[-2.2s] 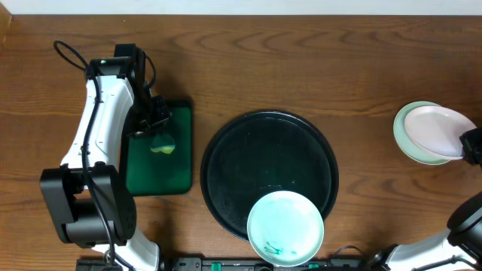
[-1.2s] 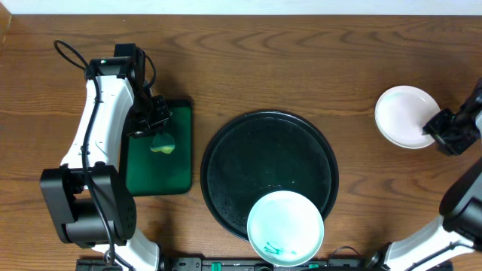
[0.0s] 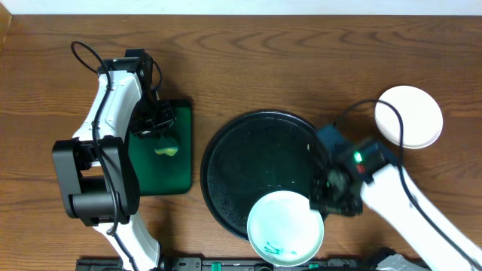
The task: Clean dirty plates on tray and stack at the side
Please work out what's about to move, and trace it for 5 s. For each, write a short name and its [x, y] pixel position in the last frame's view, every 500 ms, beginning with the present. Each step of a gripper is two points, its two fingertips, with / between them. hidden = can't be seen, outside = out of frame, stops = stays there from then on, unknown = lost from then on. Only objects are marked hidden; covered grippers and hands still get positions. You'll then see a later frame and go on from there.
mint green plate: [285, 228] [285, 228] [285, 227] [285, 227] [279, 226] [274, 225] [272, 207] [271, 184] [270, 162] stops
green and yellow sponge: [166, 140] [166, 140] [166, 140] [166, 140] [166, 140] [166, 141] [173, 139] [181, 136] [190, 134] [246, 139] [283, 148]
round black tray: [270, 177] [270, 177] [270, 177] [270, 177] [270, 177] [270, 177] [266, 176] [262, 175] [258, 175] stops
robot's left gripper: [163, 136]/[164, 136] [163, 136]/[165, 135] [163, 136]/[165, 136] [163, 136]/[165, 136] [163, 137]/[165, 136] [163, 137]/[165, 136] [163, 137]/[165, 137] [165, 137]/[167, 137] [190, 135]/[192, 134] [255, 140]/[256, 139] [281, 148]/[283, 148]
robot's right gripper: [314, 207]/[332, 210] [308, 248]/[326, 254] [301, 247]/[317, 255] [302, 238]/[319, 246] [308, 215]/[320, 218] [302, 216]/[308, 217] [304, 212]/[304, 212] [324, 177]/[324, 177] [301, 169]/[301, 169] stops

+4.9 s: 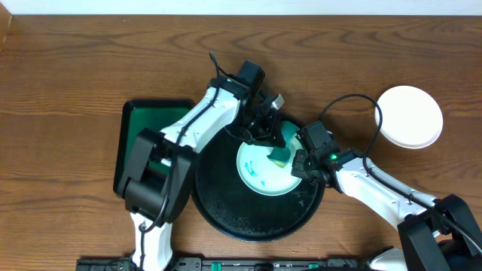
mint green plate: [270, 162] [270, 162] [270, 162] [268, 161] [266, 159] [265, 156] [263, 155] [263, 159] [266, 162] stops
green and yellow sponge: [283, 145] [283, 160] [281, 168] [267, 171] [258, 155] [261, 146] [257, 143] [251, 150] [272, 160] [282, 164] [276, 147]
round black tray: [258, 175] [258, 175] [257, 174] [253, 173] [251, 169] [249, 165] [248, 164] [249, 166] [252, 169] stops
robot's left gripper: [282, 145]/[284, 145] [283, 163]/[284, 163] [279, 176]/[280, 176] [259, 171]/[261, 170] [250, 154]/[252, 154] [239, 133]/[241, 134] [235, 140]/[237, 140] [248, 150]/[249, 151] [284, 168]/[285, 169] [287, 165]/[288, 165] [273, 142]/[275, 142]
robot's right gripper: [301, 168]/[301, 168] [301, 169]/[301, 169] [302, 169]/[302, 169] [299, 170]/[299, 170] [296, 172]/[296, 172] [292, 171]/[292, 171] [292, 172]/[292, 172] [295, 176]/[295, 176] stops

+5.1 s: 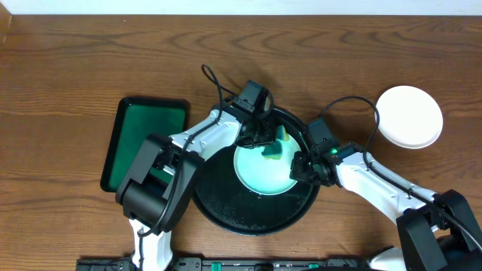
mint green plate: [267, 161] [261, 162] [259, 162] [262, 165] [264, 166] [264, 166] [263, 165] [262, 165] [262, 165] [262, 150] [272, 138]
green and yellow sponge: [275, 144] [252, 147] [241, 150] [251, 156] [269, 162] [246, 160] [195, 152] [154, 148] [154, 155] stops
round black tray: [254, 169] [252, 175] [252, 178] [254, 180] stops
robot's left gripper: [268, 138]/[270, 138] [243, 143]/[245, 142] [234, 148]/[236, 148] [250, 155]/[252, 155] [280, 164]/[281, 165] [244, 153]/[246, 153] [181, 131]/[183, 131] [145, 145]/[147, 144] [148, 153]/[150, 152] stops
robot's right gripper: [298, 175]/[298, 175] [294, 174]/[294, 174] [292, 174]/[292, 174] [294, 177]/[294, 177] [296, 178]/[296, 178] [296, 178]/[296, 178] [296, 177]/[296, 177] [293, 152]/[293, 152] [284, 152]/[284, 152] [289, 129]/[289, 129] [297, 116]/[297, 116]

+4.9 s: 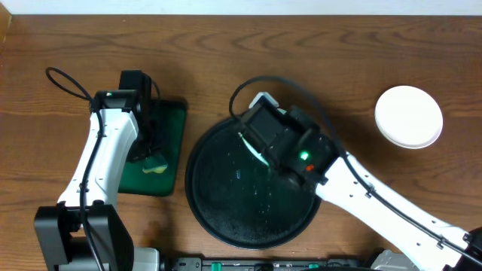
mint green plate: [270, 138] [282, 136] [285, 130] [285, 128] [285, 127] [256, 140] [290, 123] [352, 117] [382, 118] [412, 119] [419, 108]
robot's right gripper: [296, 118]/[296, 118] [291, 116]/[291, 116] [291, 114]/[291, 114] [291, 113]/[291, 113] [290, 112]/[290, 112] [276, 126]/[276, 126] [314, 122]/[314, 122] [398, 135]/[398, 135] [435, 156]/[435, 156] [430, 146]/[430, 146] [439, 131]/[440, 134]

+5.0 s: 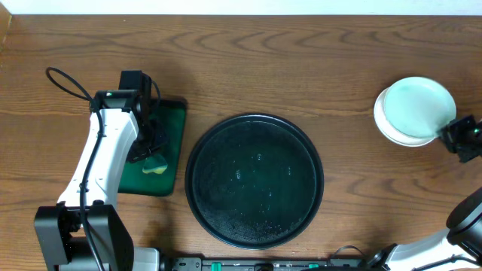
mint green plate: [419, 108] [409, 114] stops
robot's left gripper: [148, 154]/[150, 153] [148, 154]/[150, 153] [144, 152]/[154, 148] [137, 150]/[159, 141] [119, 121]/[149, 109] [91, 131]/[125, 123] [64, 202]/[109, 200] [71, 243]/[125, 242] [89, 257]/[138, 257] stops
robot's right gripper: [439, 131]/[440, 134] [426, 125]/[427, 127] [399, 104]/[413, 117] [402, 95]/[430, 112] [375, 109]/[416, 106] [362, 144]/[411, 122] [371, 164]/[424, 142] [371, 164]/[424, 143] [368, 174]/[418, 154] [366, 180]/[415, 160] [366, 180]/[415, 161]

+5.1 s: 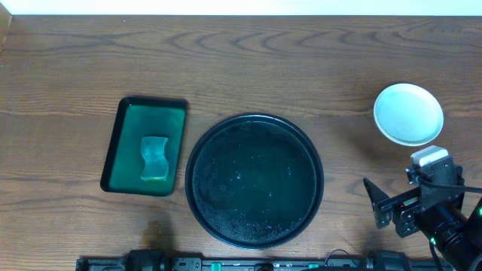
robot's right gripper: [366, 180]/[415, 161] [366, 180]/[415, 161] [364, 181]/[413, 160] [348, 161]/[399, 135] [337, 170]/[384, 145] [331, 167]/[375, 144] [329, 164]/[370, 144] [331, 163]/[368, 151] stops

